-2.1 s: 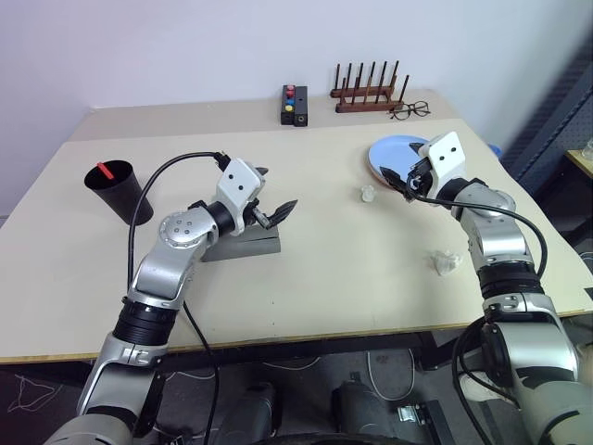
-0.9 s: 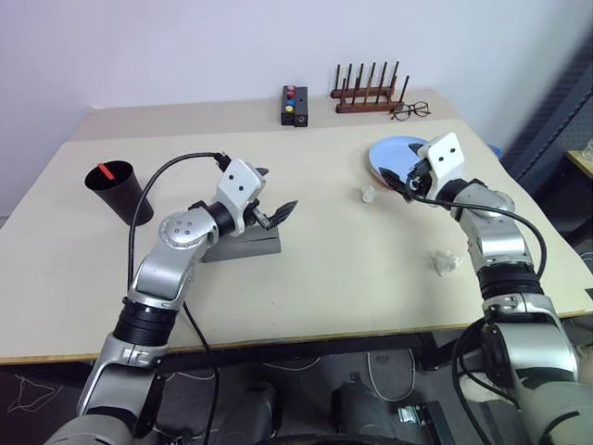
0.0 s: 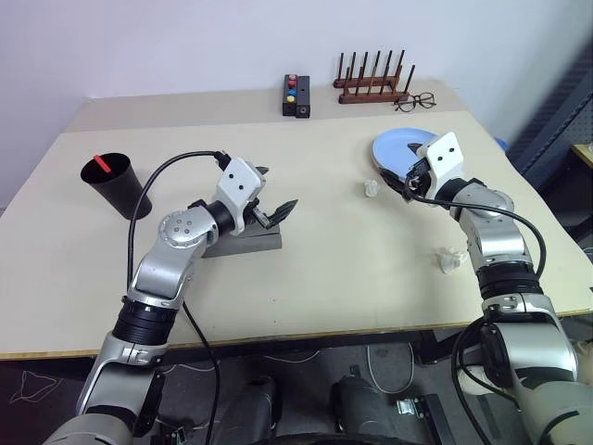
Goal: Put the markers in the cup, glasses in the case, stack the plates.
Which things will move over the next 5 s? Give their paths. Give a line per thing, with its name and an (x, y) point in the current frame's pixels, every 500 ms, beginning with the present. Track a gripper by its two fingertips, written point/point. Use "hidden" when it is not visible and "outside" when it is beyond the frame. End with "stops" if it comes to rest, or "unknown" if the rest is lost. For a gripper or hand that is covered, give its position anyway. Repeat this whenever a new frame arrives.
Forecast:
larger crumpled white tissue: (450, 260) (450, 260) (457, 261) (459, 261) (459, 261) (459, 261) (459, 262) (461, 264) (458, 239) (435, 180) (417, 154)
left gripper: (269, 169)/(298, 199) (269, 169)/(298, 199) (283, 184)/(308, 219) (293, 215)/(308, 258) (298, 233)/(306, 279) (301, 233)/(308, 280) (301, 231)/(308, 277) (300, 229)/(308, 276) (299, 226)/(309, 273) (292, 208)/(308, 251) (286, 195)/(307, 236)
right gripper: (407, 145)/(378, 167) (407, 145)/(378, 167) (405, 161)/(379, 184) (430, 192)/(408, 219) (453, 232)/(434, 258) (459, 241)/(440, 267) (461, 244)/(442, 268) (464, 252)/(448, 271) (460, 232)/(446, 242) (438, 178)/(427, 183) (422, 153)/(412, 159)

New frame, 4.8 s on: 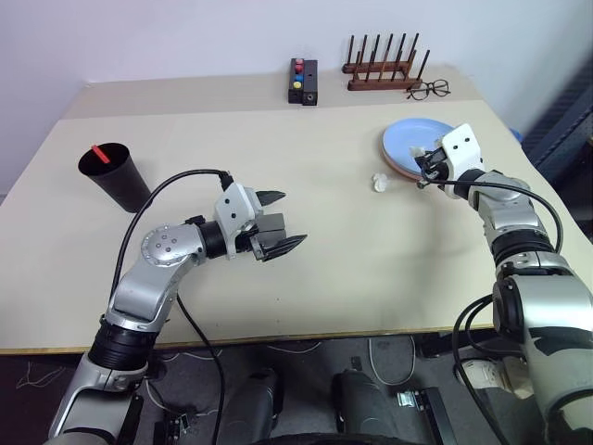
smaller crumpled white tissue: (380, 183) (379, 182) (378, 182) (379, 181) (378, 181) (398, 168) (417, 155) (437, 146) (427, 158) (424, 165) (428, 168)
left gripper: (286, 194)/(307, 235) (285, 196)/(308, 237) (283, 198)/(309, 237) (280, 197)/(307, 234) (274, 194)/(303, 228) (271, 192)/(300, 226) (268, 190)/(298, 224) (265, 188)/(296, 222) (245, 197)/(277, 230) (201, 227)/(236, 254) (166, 249)/(203, 273)
right gripper: (423, 153)/(414, 159) (419, 153)/(410, 159) (418, 152)/(403, 161) (408, 157)/(383, 175) (385, 170)/(361, 188) (403, 161)/(385, 175) (421, 153)/(408, 161) (440, 147)/(432, 151) (430, 145)/(411, 157) (430, 185)/(412, 205) (445, 220)/(429, 241)

